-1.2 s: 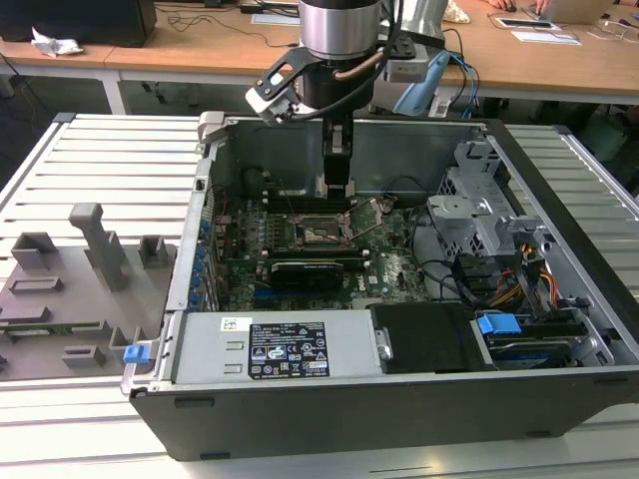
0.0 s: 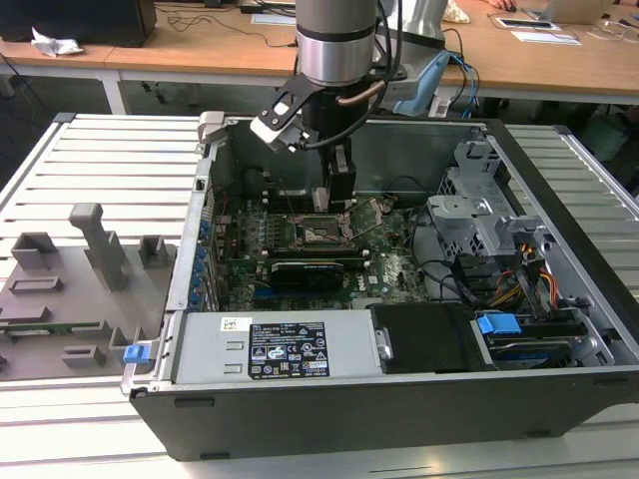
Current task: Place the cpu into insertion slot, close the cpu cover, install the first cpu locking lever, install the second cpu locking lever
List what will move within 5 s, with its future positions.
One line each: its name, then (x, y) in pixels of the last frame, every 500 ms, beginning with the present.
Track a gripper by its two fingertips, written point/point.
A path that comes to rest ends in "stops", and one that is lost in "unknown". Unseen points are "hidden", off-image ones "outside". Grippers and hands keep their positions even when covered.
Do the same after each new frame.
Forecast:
square silver CPU: (330, 200) (330, 202) (329, 205) (328, 208) (328, 211) stops
gripper: (335, 215)/(330, 193) (334, 219)/(330, 198) (334, 222)/(329, 201) (333, 226)/(329, 204) stops

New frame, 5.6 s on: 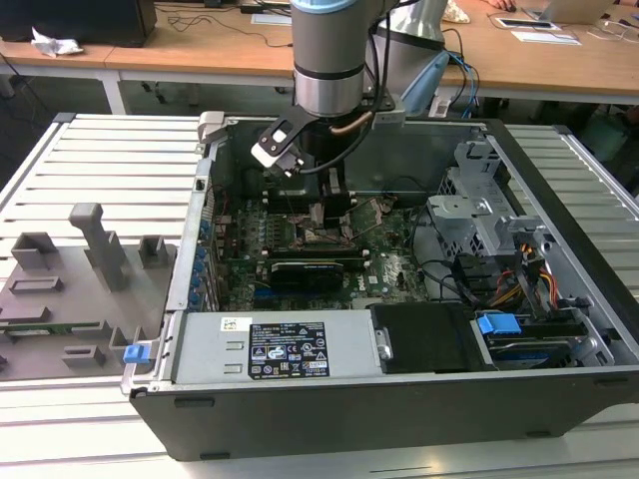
square silver CPU: (326, 214) (325, 217) (324, 221) (322, 224) (321, 226) stops
gripper: (330, 228)/(327, 208) (328, 234)/(324, 213) (325, 236)/(322, 216) (323, 238)/(320, 218) (322, 240)/(320, 220) (323, 242)/(320, 222) (323, 243)/(320, 221) (323, 243)/(321, 220) (324, 241)/(321, 218) (324, 235)/(323, 224) (323, 228)/(323, 228)

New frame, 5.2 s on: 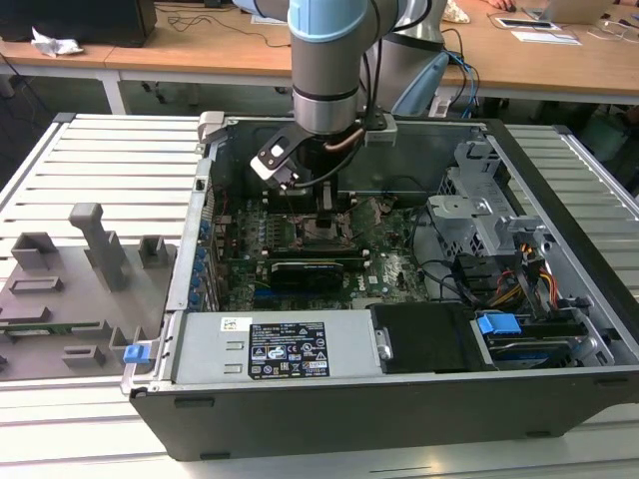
gripper: (323, 228)/(323, 227) (323, 226)/(323, 226) (324, 225)/(323, 225) (324, 224)/(324, 224) (324, 222)/(324, 222) (324, 219)/(324, 219) (324, 215)/(324, 215) (325, 214)/(325, 214) (325, 211)/(325, 211) (329, 209)/(329, 208) (333, 200)/(333, 200)

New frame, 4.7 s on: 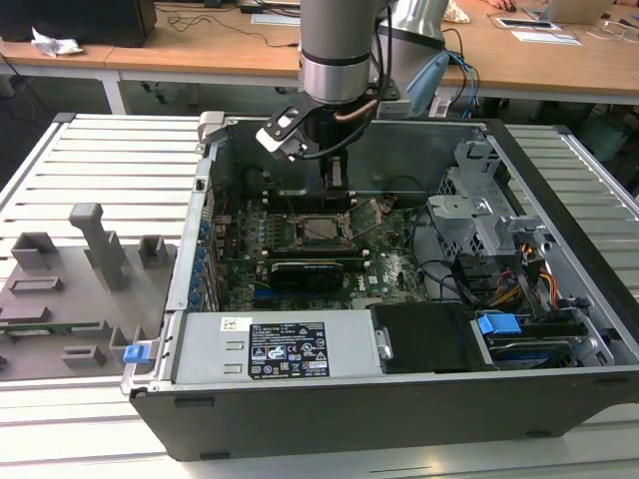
gripper: (332, 208)/(332, 208) (333, 198)/(333, 198) (336, 198)/(336, 197) (341, 197)/(341, 197) (343, 197)/(343, 197) (344, 197)/(343, 197) (344, 197)/(344, 197) (345, 197)/(345, 197) (354, 197)/(354, 197) (367, 197)/(367, 197) (373, 201)/(372, 200)

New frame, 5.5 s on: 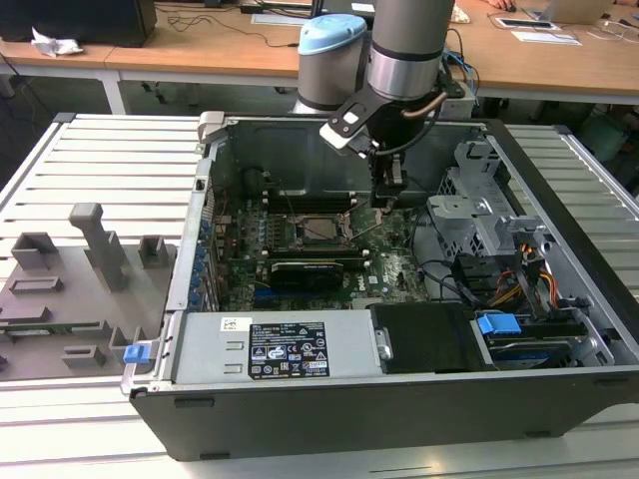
gripper: (378, 207)/(377, 207) (384, 207)/(384, 206) (384, 207)/(384, 207) (389, 205)/(389, 205) (392, 207)/(391, 206) (392, 207)/(392, 207) (393, 211)/(393, 211) (389, 211)/(389, 211) (385, 211)/(385, 211) (381, 211)/(381, 210) (372, 211)/(372, 210)

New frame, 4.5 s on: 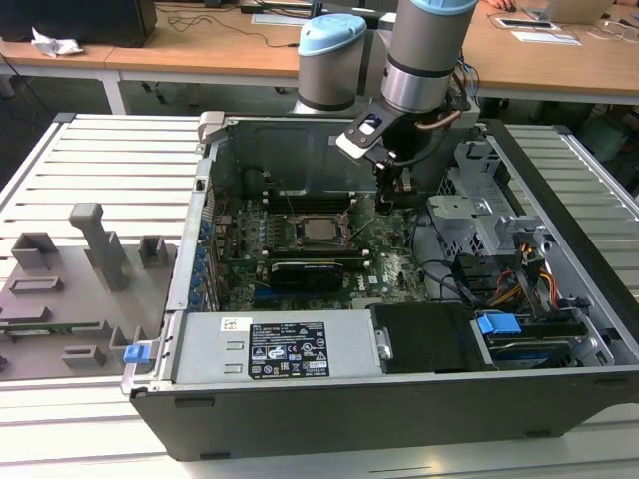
metal CPU socket cover: (358, 216) (355, 215) (352, 214) (348, 214) stops
gripper: (381, 211)/(381, 210) (372, 211)/(372, 210) (368, 211)/(368, 210) (366, 211)/(366, 210) (365, 211)/(365, 210) (364, 211)/(364, 210) stops

